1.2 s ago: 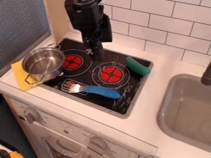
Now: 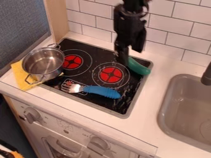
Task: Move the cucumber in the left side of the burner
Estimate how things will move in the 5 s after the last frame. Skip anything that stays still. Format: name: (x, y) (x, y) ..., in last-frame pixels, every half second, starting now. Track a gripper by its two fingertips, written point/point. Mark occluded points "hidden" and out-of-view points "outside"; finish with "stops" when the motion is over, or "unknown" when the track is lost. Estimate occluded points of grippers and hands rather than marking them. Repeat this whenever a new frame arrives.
green toy cucumber: (137, 67) (138, 65) (139, 64) (140, 63) (139, 54) (132, 34) (107, 27) (84, 33) (69, 38) (68, 42) (68, 43)
black robot gripper: (124, 65)/(138, 52) (130, 68)/(142, 56) (135, 70)/(146, 59) (141, 73)/(149, 63) (142, 65)/(150, 55) (136, 46)/(143, 36) (112, 37)/(118, 28) (87, 42)/(94, 33) (72, 47)/(79, 38) (71, 52)/(78, 40) (70, 52)/(79, 40)

